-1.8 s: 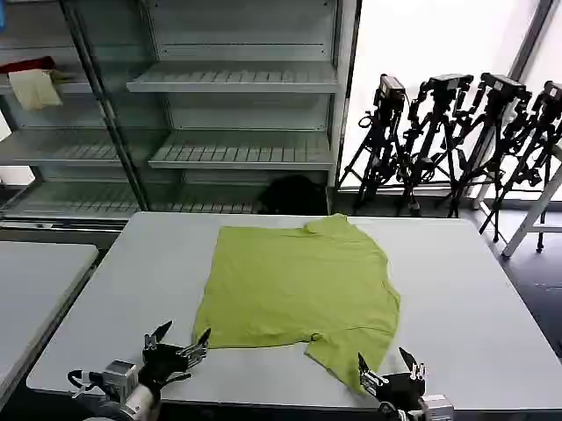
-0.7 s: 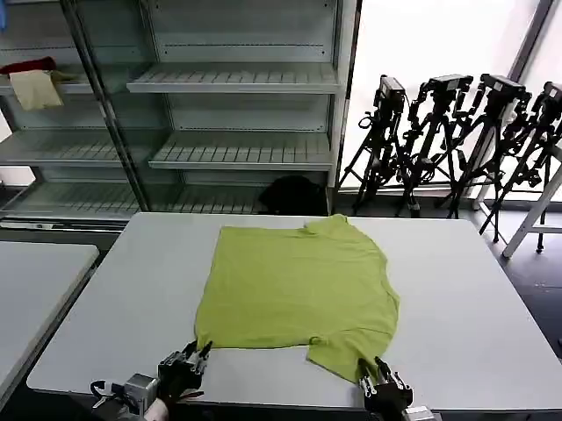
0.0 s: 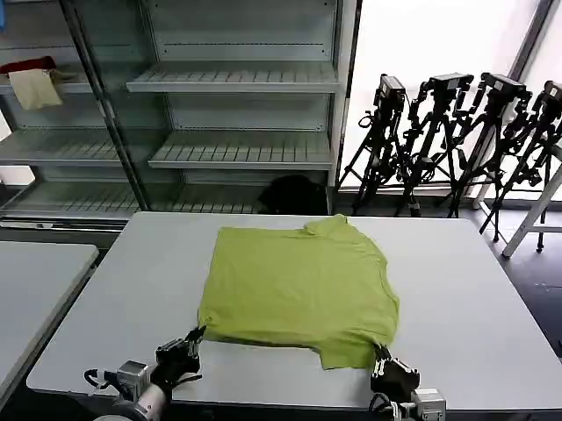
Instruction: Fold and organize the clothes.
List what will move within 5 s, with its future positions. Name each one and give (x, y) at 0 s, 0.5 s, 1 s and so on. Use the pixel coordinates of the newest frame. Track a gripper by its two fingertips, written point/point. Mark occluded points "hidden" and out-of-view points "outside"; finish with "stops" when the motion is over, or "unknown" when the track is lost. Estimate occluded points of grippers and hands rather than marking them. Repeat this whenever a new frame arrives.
green T-shirt: (301, 289) (298, 271) (298, 269) (297, 267) (297, 267) (297, 267) (297, 267) (298, 267) (298, 268) (294, 280) (284, 303)
robot's left gripper: (204, 319)/(204, 319) (203, 288)/(204, 288) (192, 283)/(222, 287) (188, 282)/(218, 286) (193, 289)/(223, 293) (193, 294)/(224, 298) (194, 295)/(224, 300) (211, 303)/(212, 303) (213, 299)/(213, 299) (201, 310)/(201, 310) (184, 348)/(184, 348)
robot's right gripper: (374, 316)/(374, 316) (363, 277)/(363, 277) (346, 269)/(376, 267) (363, 268)/(394, 266) (386, 278)/(418, 277) (392, 276)/(424, 275) (388, 297)/(399, 296) (387, 300)/(387, 300) (384, 299)/(384, 299) (390, 316)/(390, 316) (380, 345)/(380, 345)

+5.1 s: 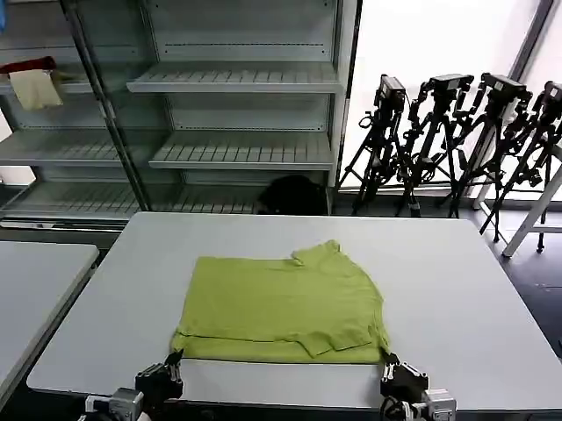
robot's left gripper: (180, 351)/(180, 351) (152, 346)/(188, 350) (139, 320)/(177, 325) (173, 272)/(205, 280) (181, 247)/(209, 255) (180, 246)/(207, 254) (184, 253)/(210, 260) (193, 259)/(204, 262) (198, 264)/(198, 265) (198, 254)/(199, 255) (201, 262)/(201, 262)
robot's right gripper: (377, 349)/(377, 349) (363, 342)/(399, 338) (361, 308)/(397, 304) (334, 262)/(364, 257) (323, 245)/(349, 241) (315, 248)/(341, 245) (311, 250)/(337, 246) (316, 250)/(329, 248) (323, 249)/(323, 249) (324, 241)/(324, 241) (337, 255)/(337, 255)

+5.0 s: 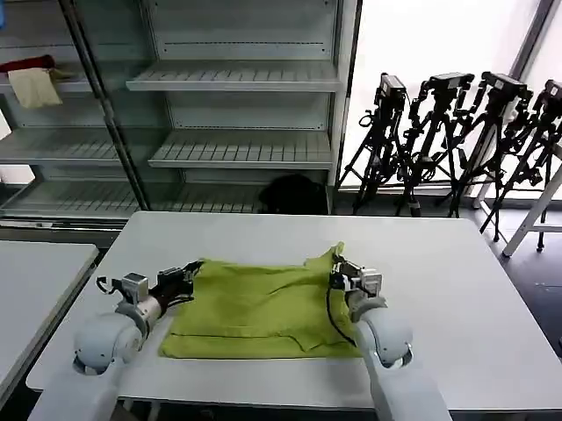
green T-shirt: (276, 308) (275, 318) (278, 324) (280, 327) (281, 327) (281, 327) (283, 327) (284, 326) (272, 325) (191, 313) (155, 307)
robot's left gripper: (201, 262)/(201, 262) (196, 285)/(196, 285) (195, 302)/(195, 302) (185, 300)/(212, 312) (178, 295)/(207, 306) (162, 307)/(194, 310) (168, 320)/(198, 319) (194, 323)/(194, 323) (189, 311)/(189, 311) (97, 274)/(97, 274) (73, 242)/(73, 242)
robot's right gripper: (337, 255)/(337, 255) (345, 281)/(345, 281) (346, 302)/(346, 302) (336, 306)/(368, 300) (353, 296)/(386, 290) (374, 267)/(408, 265) (386, 258)/(420, 259) (387, 258)/(420, 261) (391, 261)/(424, 264) (390, 267)/(422, 269) (396, 276)/(429, 279)

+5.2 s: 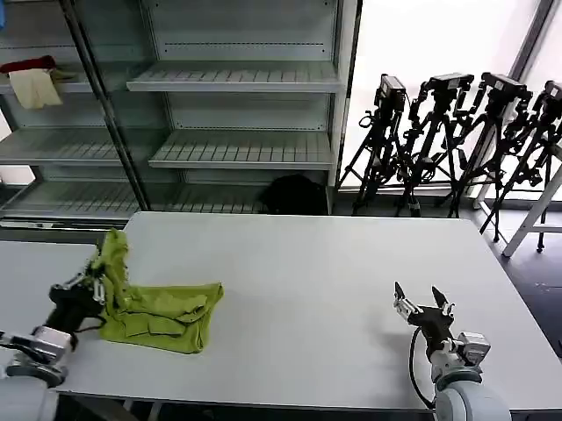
green T-shirt: (148, 305) (163, 312) (164, 316) (165, 317) (165, 317) (165, 317) (165, 317) (165, 317) (169, 317) (150, 307) (131, 299)
robot's left gripper: (109, 259)/(109, 259) (169, 283)/(169, 283) (182, 292)/(212, 309) (197, 300)/(227, 314) (190, 293)/(224, 301) (121, 284)/(155, 284) (114, 295)/(146, 293) (131, 303)/(134, 303) (140, 307)/(140, 307) (125, 295)/(125, 295) (54, 250)/(54, 250)
robot's right gripper: (398, 277)/(430, 281) (396, 277)/(428, 281) (388, 271)/(420, 273) (386, 271)/(419, 273) (386, 271)/(419, 272) (382, 272)/(415, 273) (383, 276)/(415, 278) (380, 276)/(412, 278) (383, 277)/(415, 279) (386, 276)/(418, 279) (389, 278)/(421, 281)

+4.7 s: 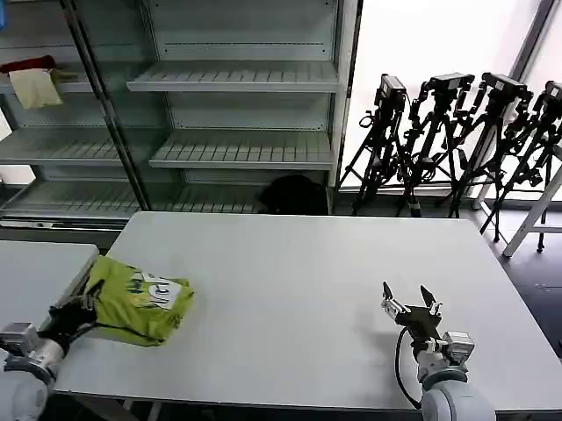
green T-shirt: (136, 301) (128, 298) (133, 297) (185, 302) (216, 308) (225, 311) (225, 311) (228, 310) (250, 308) (273, 306) (287, 305)
robot's left gripper: (100, 279)/(100, 279) (46, 233)/(46, 233) (151, 281)/(151, 281) (215, 281)/(216, 282) (247, 278)/(278, 295) (229, 260)/(263, 275) (188, 263)/(223, 273) (177, 271)/(213, 279) (176, 275)/(211, 283) (180, 278)/(215, 286) (181, 281)/(216, 288)
robot's right gripper: (386, 277)/(418, 280) (392, 281)/(424, 284) (402, 290)/(434, 294) (395, 284)/(427, 287) (370, 280)/(402, 281) (314, 286)/(345, 285) (278, 303)/(288, 303) (269, 311)/(269, 311) (287, 302)/(287, 302) (311, 299)/(339, 301) (332, 290)/(362, 290)

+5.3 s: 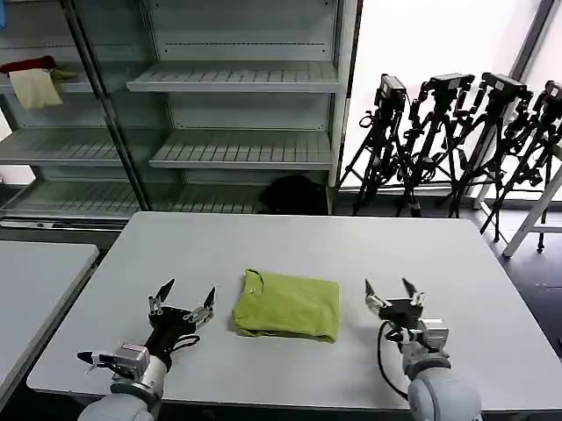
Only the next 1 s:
robot's left gripper: (178, 279)/(213, 286) (166, 273)/(200, 276) (148, 273)/(182, 274)
robot's right gripper: (363, 276)/(395, 274) (410, 266)/(446, 262) (421, 268)/(457, 262)

